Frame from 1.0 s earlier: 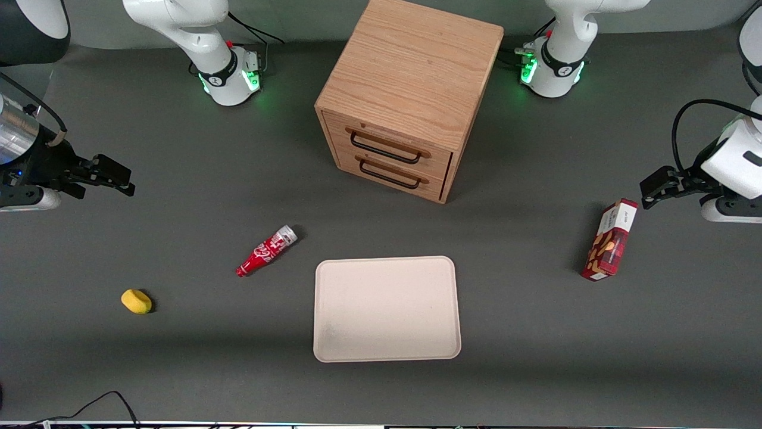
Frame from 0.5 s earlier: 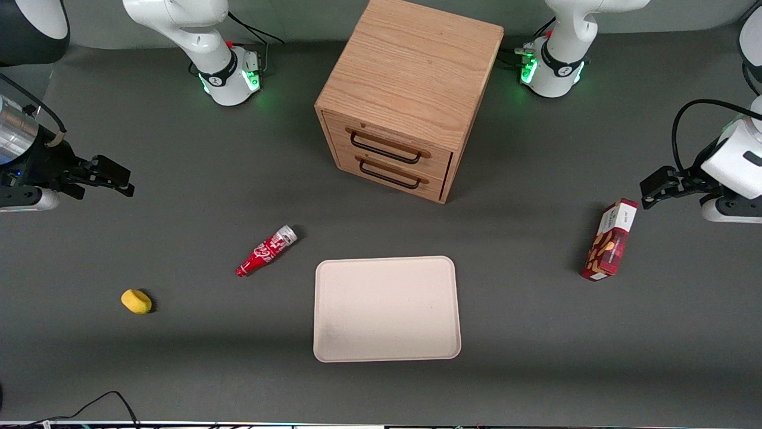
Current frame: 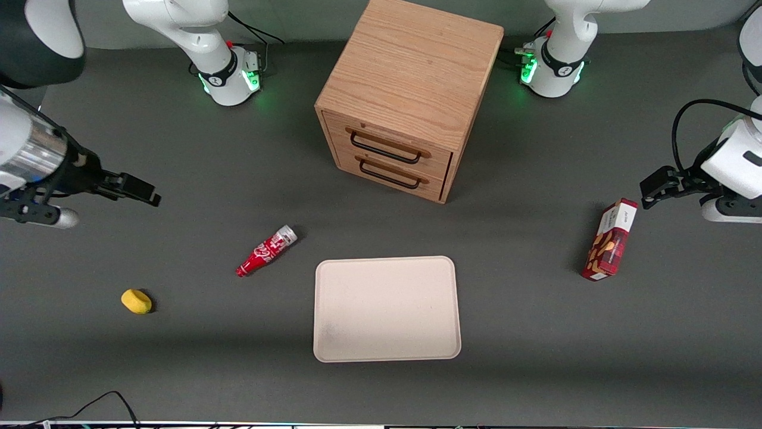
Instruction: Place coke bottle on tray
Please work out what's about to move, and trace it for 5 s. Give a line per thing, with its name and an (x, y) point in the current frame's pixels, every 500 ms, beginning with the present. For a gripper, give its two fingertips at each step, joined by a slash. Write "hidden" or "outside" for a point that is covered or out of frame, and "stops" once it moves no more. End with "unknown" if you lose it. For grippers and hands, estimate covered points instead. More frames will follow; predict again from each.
red coke bottle: (267, 250) (267, 250) (267, 250) (267, 250) (267, 250) (267, 250) (266, 251) (256, 256) (258, 260) (264, 264) (293, 284)
gripper: (120, 196)/(157, 202) (202, 196)/(231, 218) (237, 212)/(258, 236) (255, 223)/(273, 247) (263, 231)/(279, 254) (262, 235)/(276, 256) (267, 243)/(276, 256) (258, 249)/(268, 263) (246, 250)/(260, 263) (249, 255)/(270, 260) (289, 283)/(310, 281)

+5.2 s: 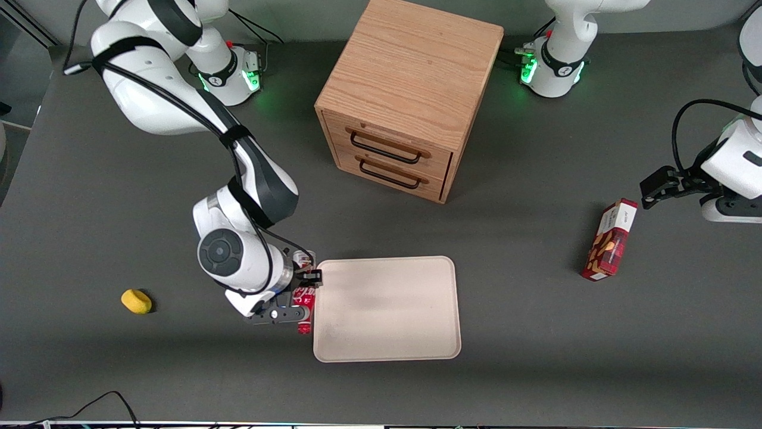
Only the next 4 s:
red coke bottle: (305, 292) (315, 295) (324, 298) stops
gripper: (296, 286)/(316, 284) (310, 290)/(329, 288) (317, 294)/(335, 292) (317, 297)/(338, 296) (314, 297)/(344, 295) (290, 300)/(325, 298) (209, 257)/(250, 257) (145, 193)/(189, 188) (130, 187)/(173, 183)

